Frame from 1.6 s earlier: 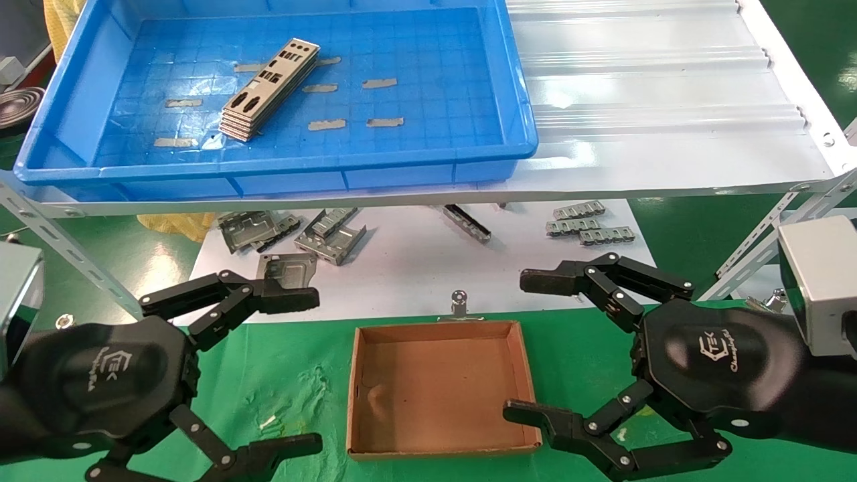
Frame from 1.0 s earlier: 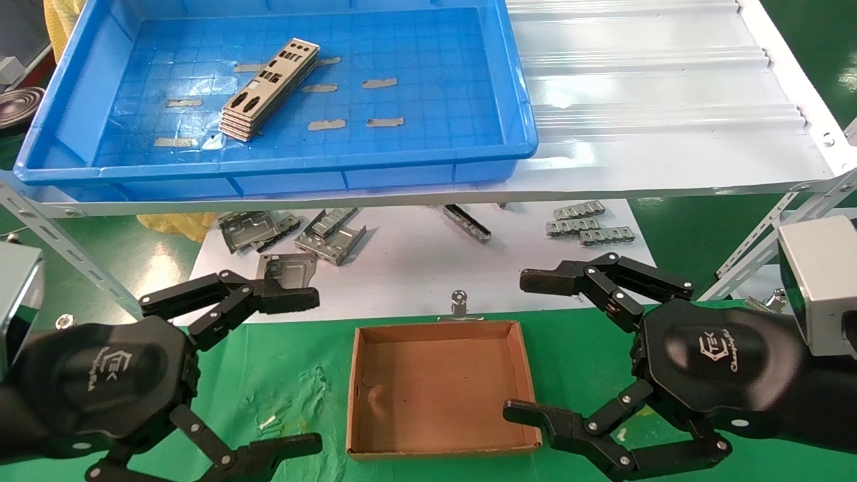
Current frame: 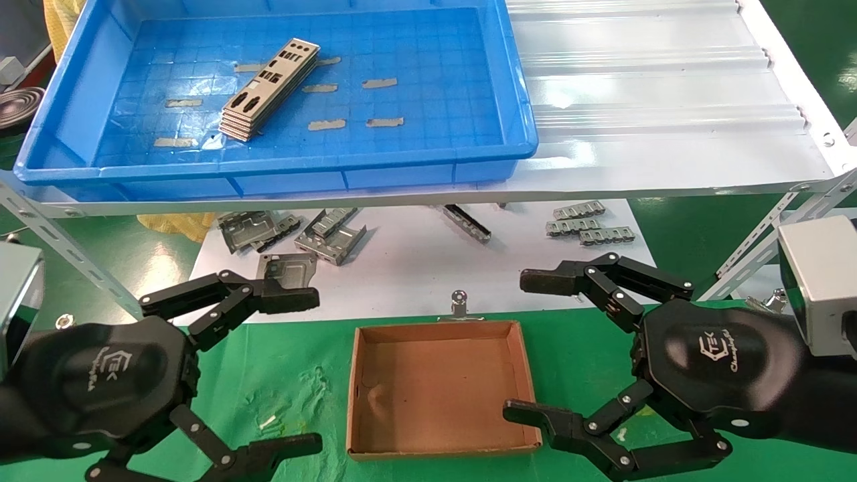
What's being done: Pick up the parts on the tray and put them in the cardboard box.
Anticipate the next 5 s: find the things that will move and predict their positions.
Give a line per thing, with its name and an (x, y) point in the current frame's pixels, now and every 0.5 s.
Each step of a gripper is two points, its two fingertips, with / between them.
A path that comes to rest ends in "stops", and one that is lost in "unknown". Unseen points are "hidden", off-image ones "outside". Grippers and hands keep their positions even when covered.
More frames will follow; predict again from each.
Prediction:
robot's left gripper: (301, 430)/(301, 314) (301, 430)/(301, 314) (301, 430)/(301, 314) (301, 430)/(301, 314) (301, 430)/(301, 314) (301, 430)/(301, 314) (303, 419)/(301, 304) (335, 183)/(306, 113) (352, 45)/(309, 5) (333, 53)/(289, 22) (318, 72)/(274, 43)
robot's right gripper: (557, 401)/(562, 297) (557, 401)/(562, 297) (557, 401)/(562, 297) (555, 398)/(560, 298) (546, 384)/(552, 307) (538, 357)/(540, 326) (537, 345)/(537, 337) (537, 343)/(537, 338) (537, 343)/(537, 338) (537, 343)/(537, 338) (537, 351)/(539, 331)

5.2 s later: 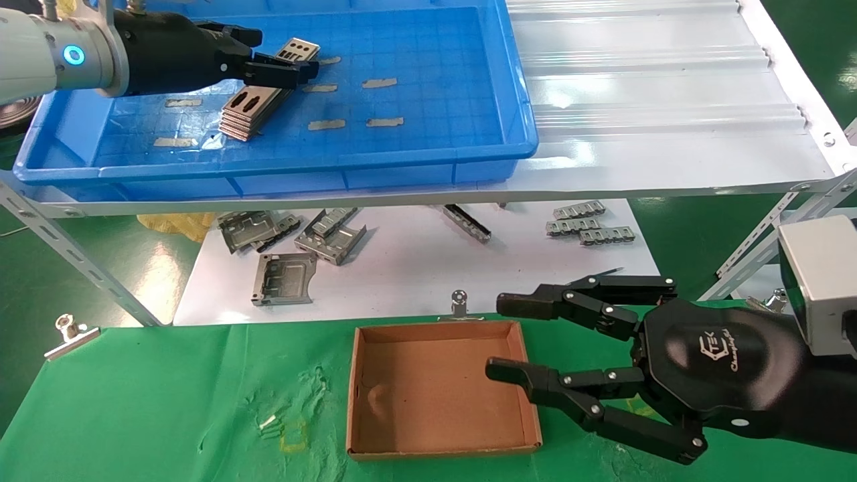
metal I/O shield plate: (270, 82) (270, 82) (270, 78) (268, 69) (267, 72) (266, 78) (264, 80) (261, 78) (275, 89) (313, 116) (350, 143)
robot's left gripper: (316, 74)/(272, 45) (311, 73)/(270, 50) (305, 68)/(279, 53) (300, 58)/(282, 48) (297, 63)/(280, 53) (298, 67)/(279, 57) (300, 66)/(272, 52) (296, 65)/(273, 53) (293, 46)/(276, 37) (313, 22)/(297, 13) (371, 78)/(360, 60)
robot's right gripper: (538, 359)/(541, 325) (546, 384)/(551, 307) (555, 398)/(560, 299) stops

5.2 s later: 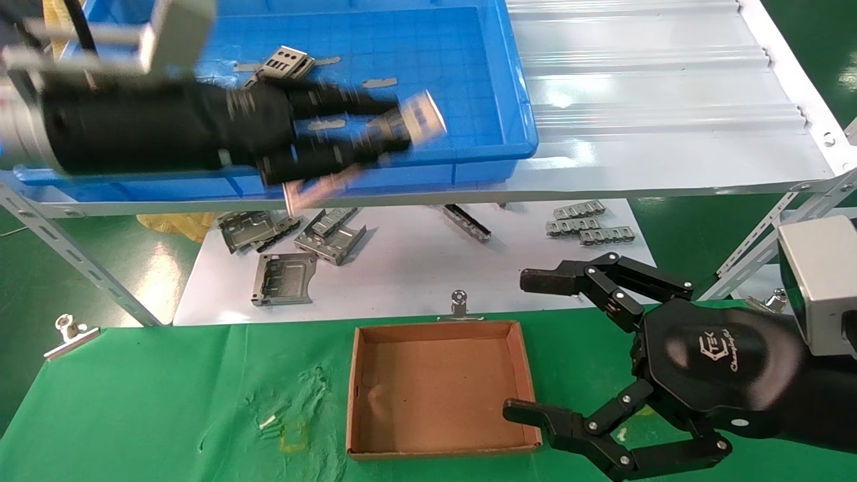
metal I/O shield plate: (366, 154) (431, 283) (464, 361) (449, 365) stops
robot's left gripper: (389, 153)/(382, 129) (455, 340)/(452, 315) (481, 372)/(480, 349) (472, 373)/(472, 349) (472, 375)/(466, 334) (459, 374)/(446, 318) (443, 361)/(427, 300) (407, 344)/(390, 278) (365, 348)/(350, 272) (321, 391)/(314, 292) (296, 443)/(298, 321)

